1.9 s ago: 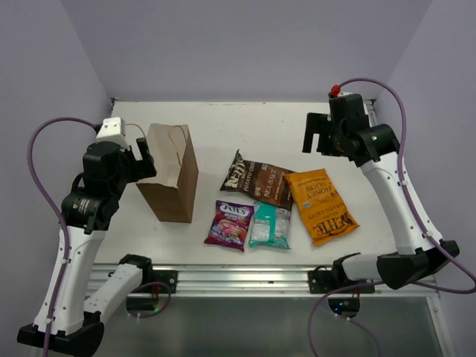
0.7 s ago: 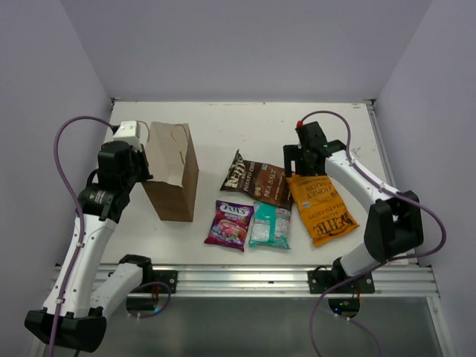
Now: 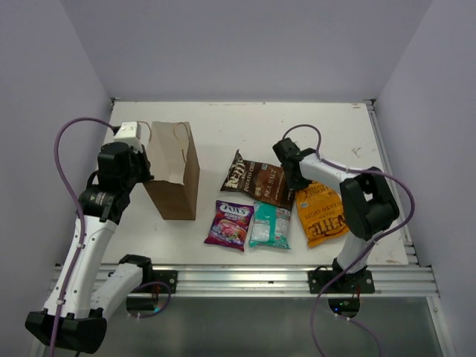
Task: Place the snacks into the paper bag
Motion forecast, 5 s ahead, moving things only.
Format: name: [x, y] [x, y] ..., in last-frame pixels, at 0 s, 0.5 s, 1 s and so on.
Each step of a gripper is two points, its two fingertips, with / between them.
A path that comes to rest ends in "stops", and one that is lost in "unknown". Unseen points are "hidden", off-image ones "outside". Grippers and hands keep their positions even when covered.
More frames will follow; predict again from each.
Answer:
brown paper bag: [173, 170] [176, 170] [180, 171] [181, 171] [181, 172] [182, 174] stops
orange chip bag: [322, 210] [296, 167] [248, 87] [183, 69] [173, 97] [179, 119] [182, 143] [179, 167] stops
robot's left gripper: [149, 163]/[149, 163] [152, 162]/[152, 162] [157, 163]/[157, 163] [159, 163]/[159, 163] [158, 165]/[158, 165] [157, 166]/[157, 166] stops
robot's right gripper: [300, 189]/[301, 189] [297, 159]/[298, 158] [251, 55]/[252, 55] [174, 44]/[175, 44] [167, 68]/[168, 68] [173, 106]/[174, 106] [178, 133]/[179, 133] [177, 131]/[206, 111] [217, 173]/[241, 156] [225, 174]/[247, 161] [217, 186]/[237, 173]

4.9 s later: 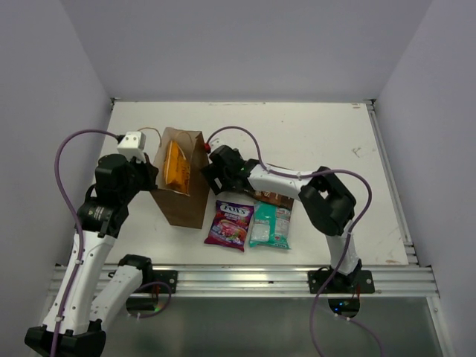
brown chip bag: [261, 181] [263, 182] [248, 141] [222, 85] [196, 74] [176, 104] [176, 138] [175, 144] [173, 143] [178, 150] [188, 166]
robot's right gripper: [217, 186]/[237, 173] [232, 181]/[233, 181] [239, 153]/[239, 153] [231, 37]/[231, 37] [181, 45]/[181, 45] [159, 87]/[160, 87] [171, 115]/[171, 115] [168, 127]/[169, 127] [156, 110]/[156, 110] [166, 128]/[166, 128] [163, 135]/[192, 116]

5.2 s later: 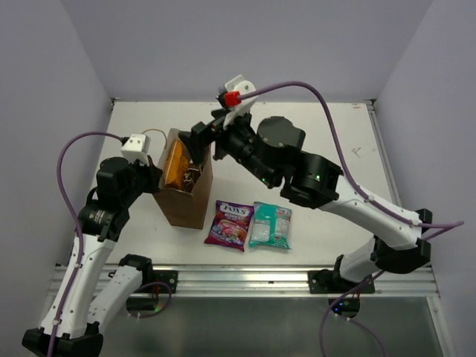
teal snack packet: [271, 225] [271, 225] [270, 226] [270, 226] [258, 188] [215, 124] [170, 128] [179, 172] [179, 174] [179, 172] [180, 170]
robot's right gripper: [179, 132]/[210, 111] [237, 209]/[260, 196] [246, 221]/[267, 213] [257, 224]/[268, 221] [264, 203]/[265, 203] [211, 88]/[212, 87] [170, 125]/[170, 125] [177, 169]/[177, 168] [163, 174]/[185, 160] [223, 179]/[248, 166] [221, 228]/[240, 214]

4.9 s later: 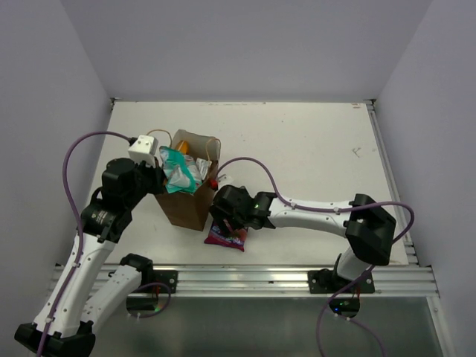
orange chip bag: [177, 167] [176, 167] [177, 167] [177, 167] hidden hidden hidden [173, 174] [177, 176] stops
teal snack packet: [180, 170] [176, 167] [178, 167] [179, 168] [181, 171] [176, 176] [175, 178] [177, 180] [175, 188] stops
purple Fox's candy packet: [230, 225] [228, 226] [251, 219] [206, 109] [164, 149] [182, 172] [174, 170] [184, 176] [192, 188] [193, 193] [193, 193]
robot's left gripper: [166, 171]/[166, 171] [165, 172]/[165, 172] [165, 172]/[165, 172] [165, 173]/[165, 173] [162, 174]/[162, 174] [162, 174]/[162, 174] [157, 175]/[157, 175] [159, 175]/[159, 175] [168, 166]/[168, 166] stops
robot's right gripper: [224, 227]/[243, 213] [219, 229]/[229, 223] [250, 213]/[250, 213] [210, 105]/[210, 104] [163, 146]/[164, 146] [185, 168]/[185, 168] [171, 167]/[172, 167] [176, 175]/[183, 169] [182, 149]/[205, 134] [200, 167]/[223, 157] [211, 185]/[223, 181]

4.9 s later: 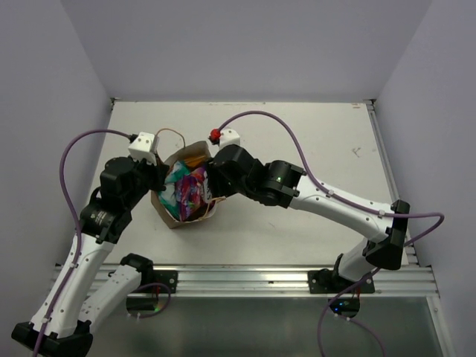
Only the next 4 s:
brown paper bag: [185, 185] [186, 185] [196, 188] [211, 194] [218, 190] [221, 184] stops
orange chip bag: [180, 176] [181, 176] [191, 176] [200, 181] [204, 178] [205, 174] stops
teal snack packet: [175, 190] [176, 190] [187, 189] [201, 190] [207, 185] [209, 178] stops
purple Fox's candy packet: [193, 193] [194, 193] [207, 188] [218, 185] [224, 178] [225, 172] stops
robot's left gripper: [169, 166]/[169, 166] [170, 166]/[170, 166] [179, 174]/[179, 174] [187, 187]/[187, 187] [194, 184]/[194, 184] [197, 178]/[197, 178] [194, 171]/[204, 172] [172, 137]/[193, 139] [137, 138]/[164, 134]
robot's right gripper: [210, 184]/[223, 179] [218, 192]/[219, 192] [233, 183]/[233, 183] [245, 166]/[246, 166] [248, 159]/[248, 159] [250, 149]/[250, 149] [236, 147]/[254, 140] [249, 110]/[275, 105] [295, 130]/[323, 128]

